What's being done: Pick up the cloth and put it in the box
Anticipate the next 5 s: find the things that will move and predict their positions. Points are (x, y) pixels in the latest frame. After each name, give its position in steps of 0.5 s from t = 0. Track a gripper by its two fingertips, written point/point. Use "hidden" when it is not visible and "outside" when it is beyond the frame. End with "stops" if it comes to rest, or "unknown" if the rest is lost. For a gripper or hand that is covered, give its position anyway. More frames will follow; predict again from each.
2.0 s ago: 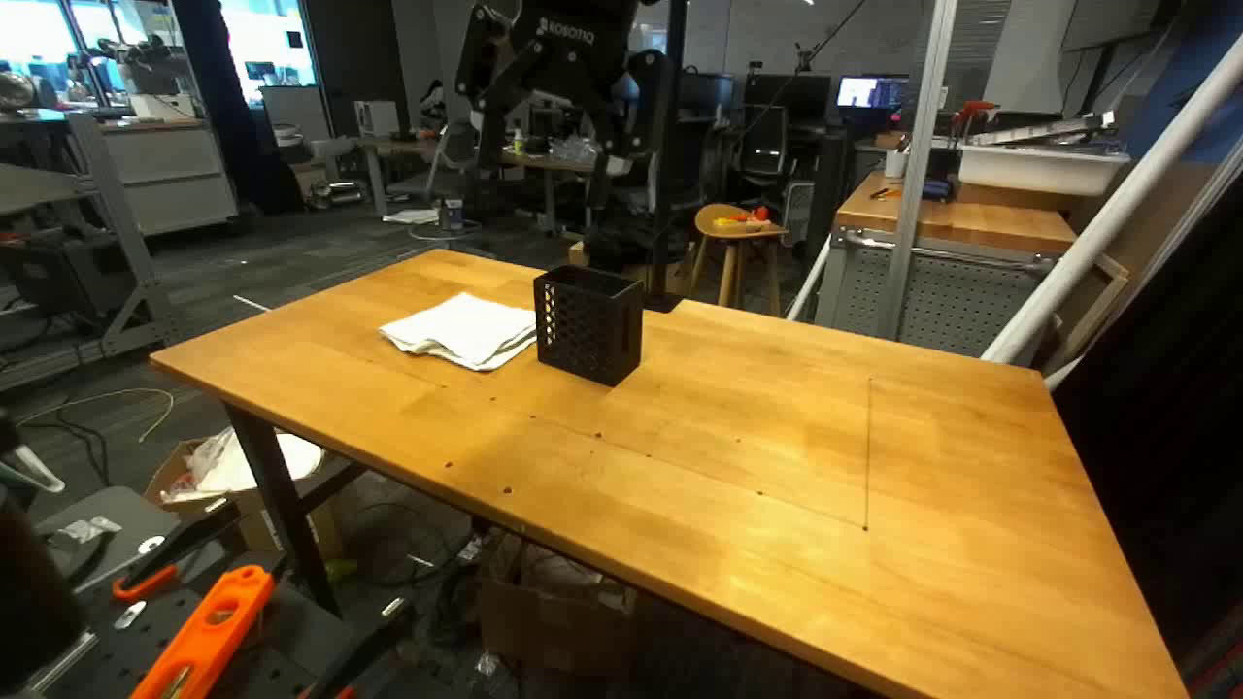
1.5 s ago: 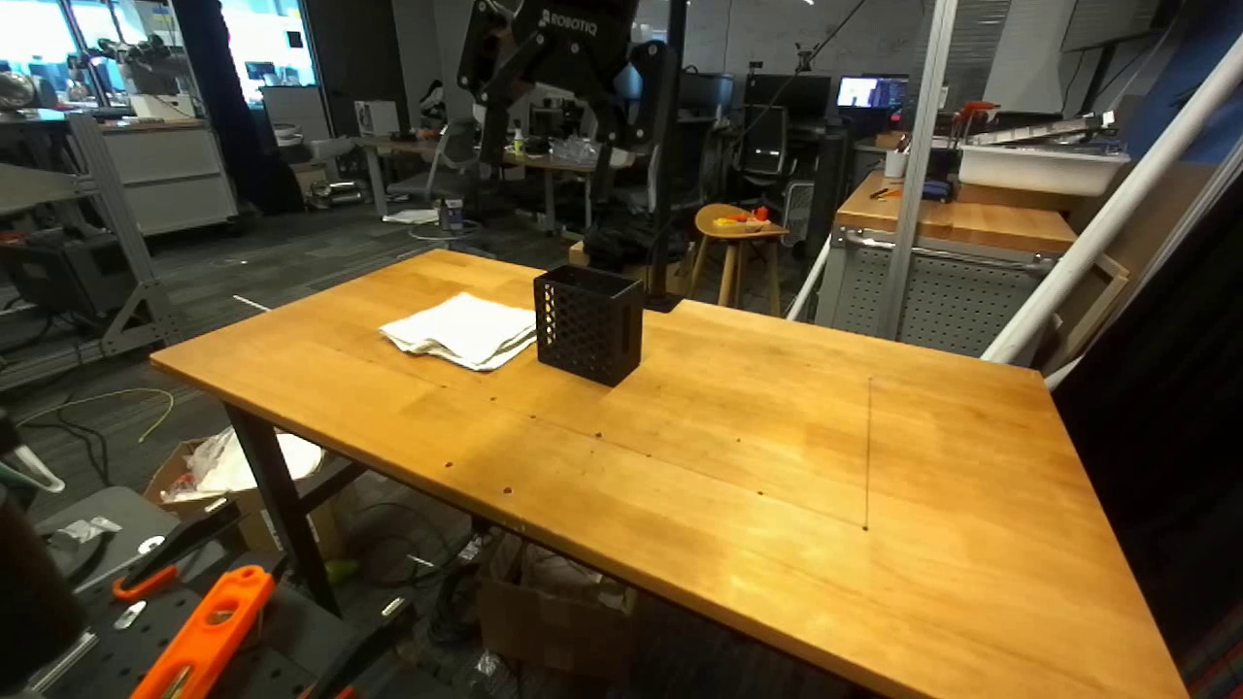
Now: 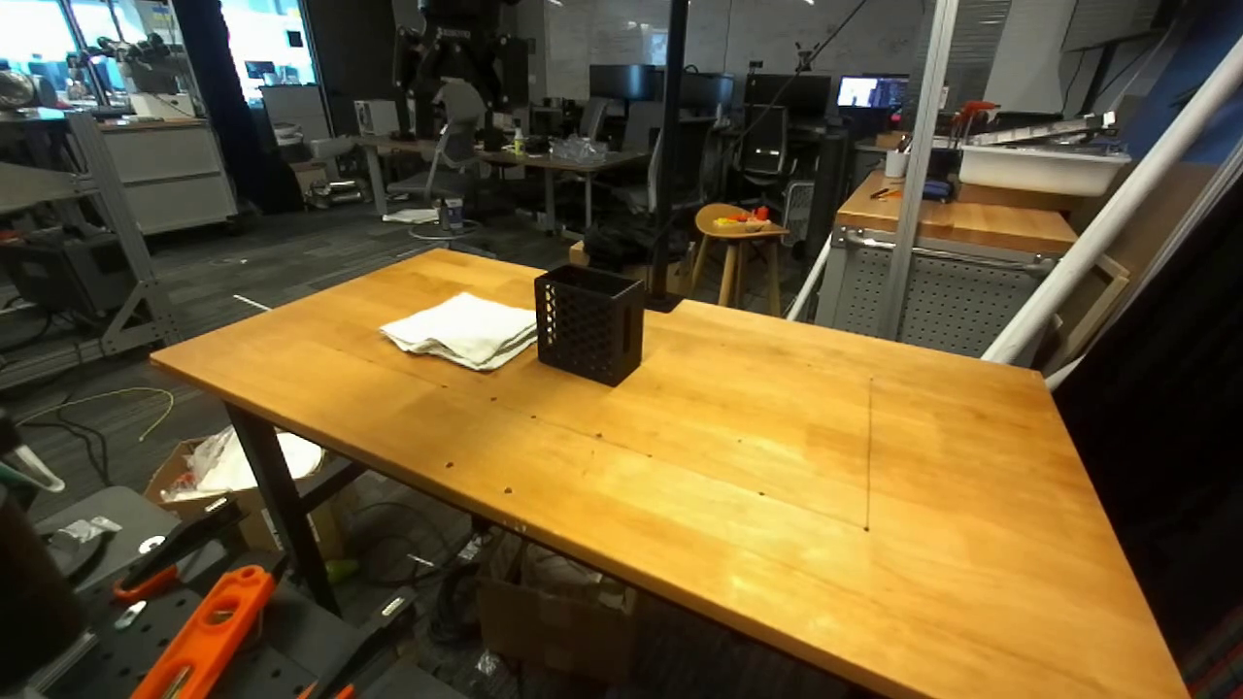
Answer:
gripper: (494, 151)/(430, 141) (485, 141)/(428, 132) (479, 158)/(425, 149) (468, 199)/(417, 189) (471, 244)/(421, 237) (472, 294)/(421, 290) (494, 322)/(442, 322) (503, 337)/(449, 338) (486, 341)/(446, 341) (467, 343)/(458, 343) (460, 330)/(454, 330)

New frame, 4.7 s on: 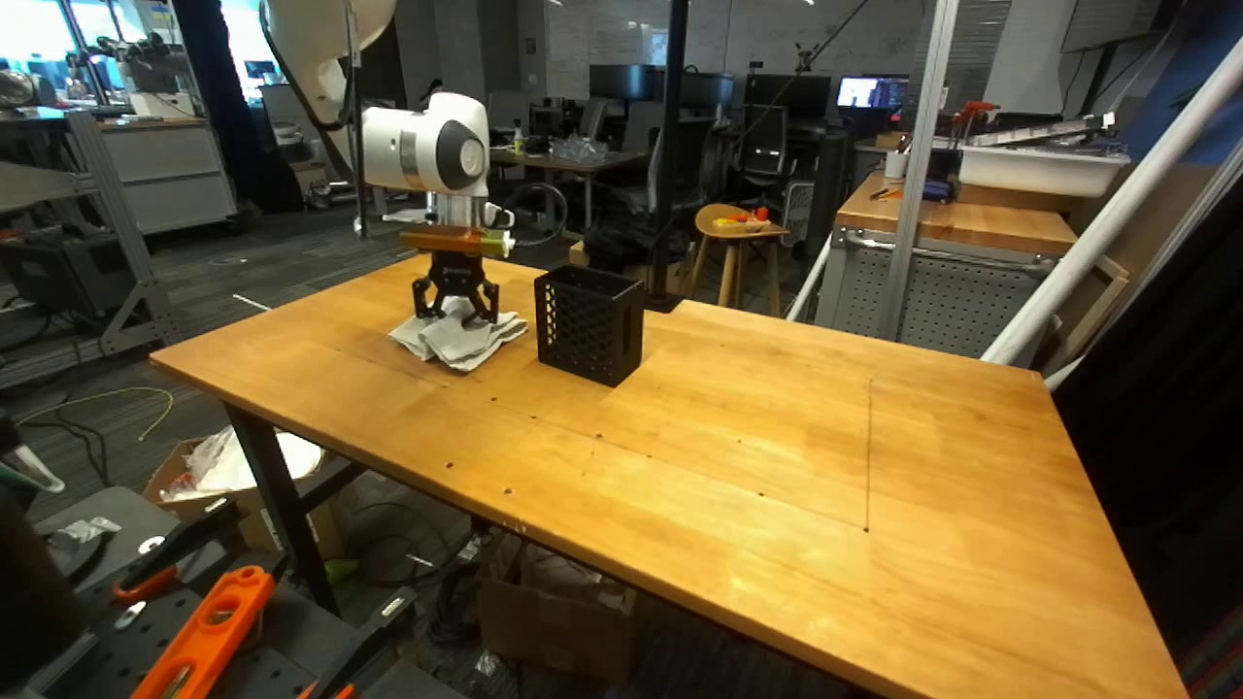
white cloth: (458, 332) (467, 294) (506, 252) (567, 221) (584, 216) (581, 240) (588, 268) (601, 277) stops
gripper: (461, 341)/(455, 340) (463, 305)/(458, 305) (506, 242)/(501, 241) (595, 209)/(589, 208) (591, 204)/(584, 204) (590, 232)/(584, 231) (589, 271)/(583, 269) (603, 297)/(597, 296) (610, 300)/(604, 298) (608, 292)/(602, 291) (614, 273)/(592, 269)

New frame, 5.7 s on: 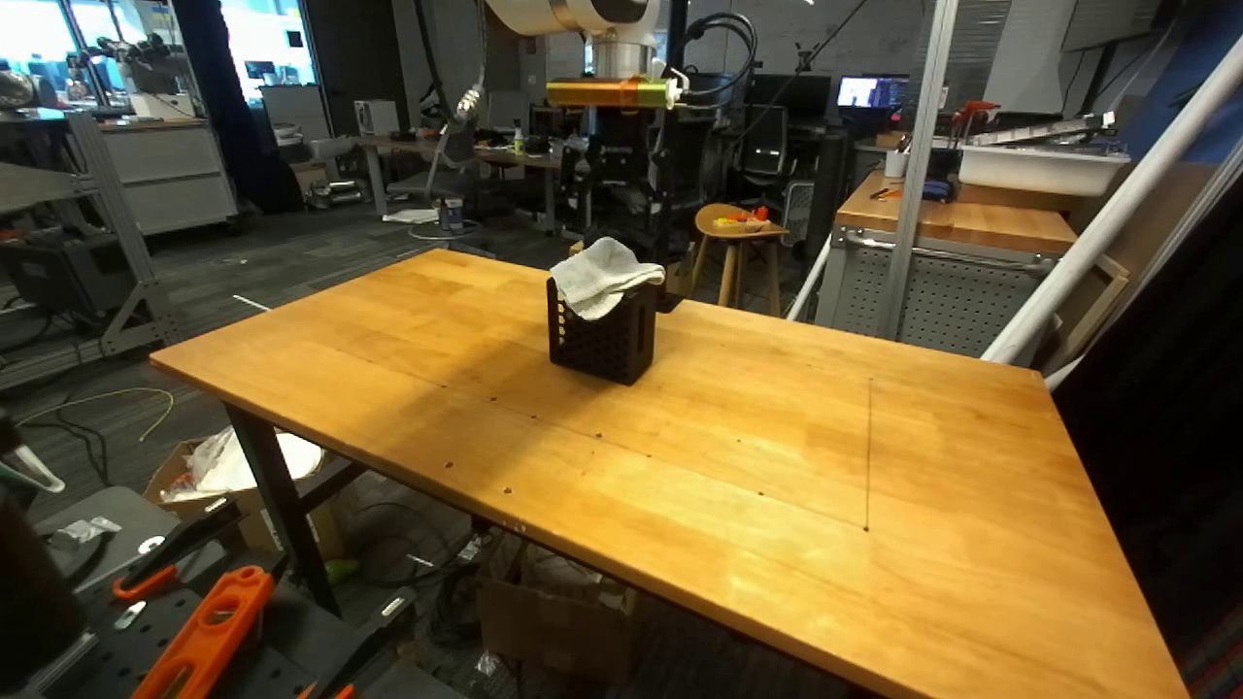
gripper: (649, 233)/(587, 229) (635, 217)/(602, 216) (616, 221)/(611, 221) (622, 247)/(614, 246) (608, 272)/(601, 271) (595, 289)/(588, 287) (596, 299)/(589, 297) (601, 307)/(594, 305) (608, 307)/(601, 306) (610, 310)/(603, 310) (635, 277)/(628, 278)

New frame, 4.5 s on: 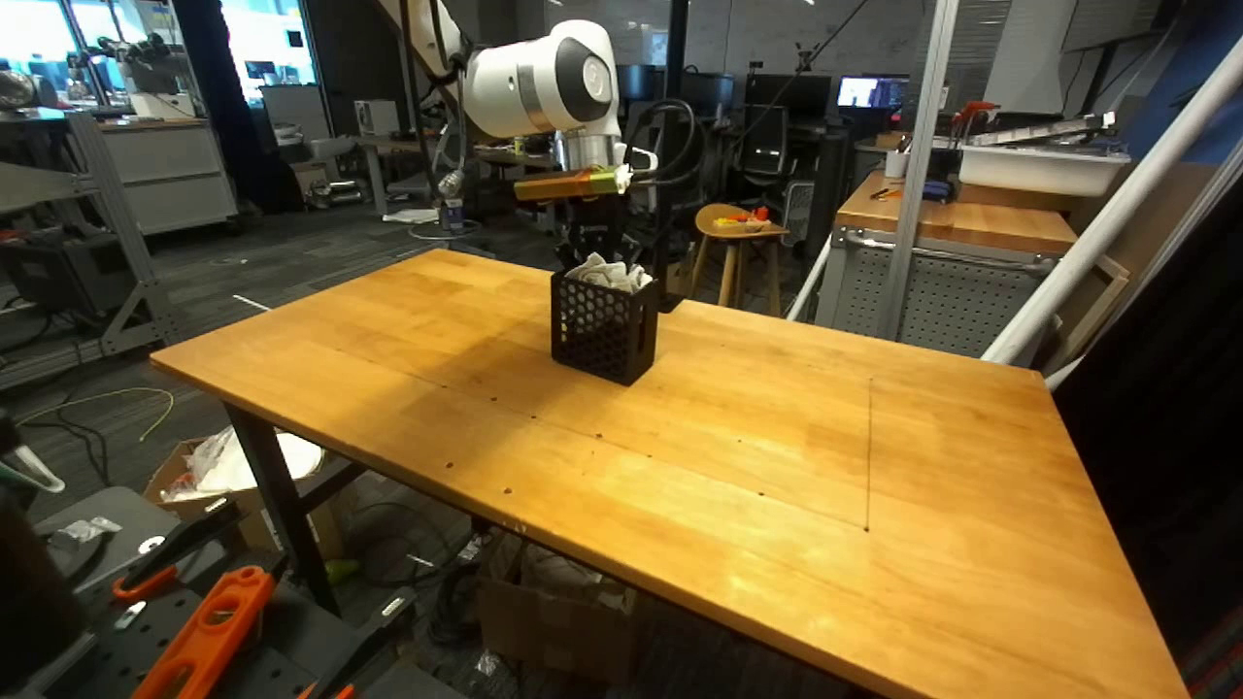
white cloth: (608, 291) (615, 291) (616, 284) (616, 284) (616, 284) (616, 284) (616, 285) (617, 292) (618, 303) (618, 331) (618, 345)
gripper: (608, 311)/(602, 311) (634, 281)/(627, 281) (650, 235)/(643, 236) (651, 212)/(644, 212) (626, 229)/(619, 229) (603, 221)/(598, 220) (624, 227)/(619, 226) (616, 261)/(611, 260) (610, 296)/(605, 295) (611, 336)/(606, 333) (611, 348)/(607, 346)

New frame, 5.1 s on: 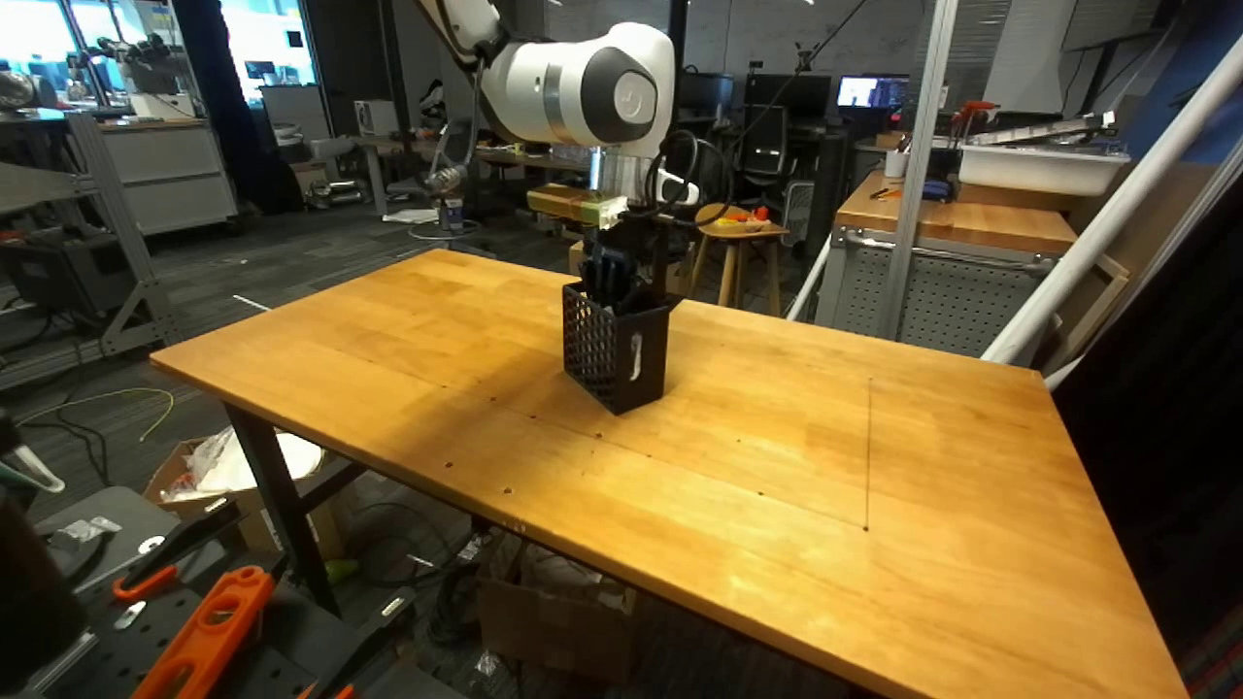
gripper: (613, 343)/(608, 341) (624, 289)/(618, 288) (626, 250)/(620, 249) (616, 247)/(609, 247) (601, 251)/(594, 251) (606, 271)/(601, 271) (603, 292)/(597, 291) (602, 313)/(596, 312) (607, 320)/(601, 318) (610, 320)/(604, 318) (621, 318)/(615, 315)

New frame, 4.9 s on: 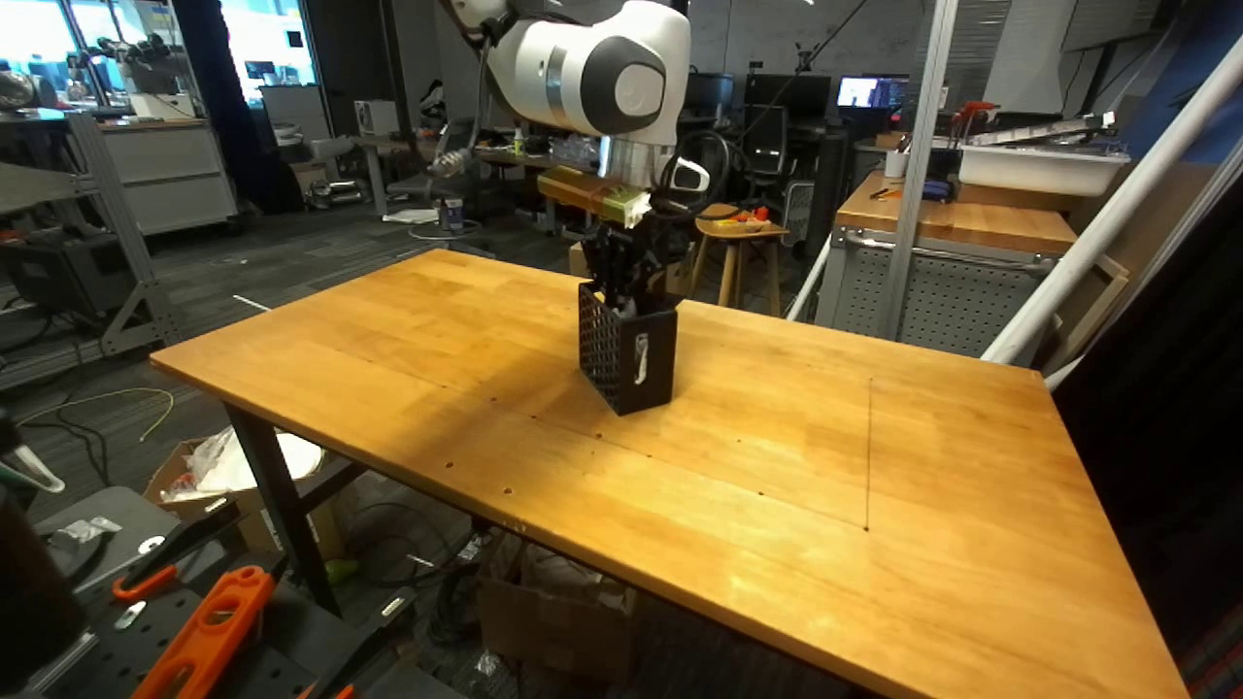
gripper: (617, 320)/(611, 317) (628, 307)/(622, 304) (624, 304)/(618, 301) (623, 313)/(618, 310) (629, 327)/(623, 324) (623, 341)/(618, 338) (614, 351)/(608, 348) (607, 353)/(602, 350) stops

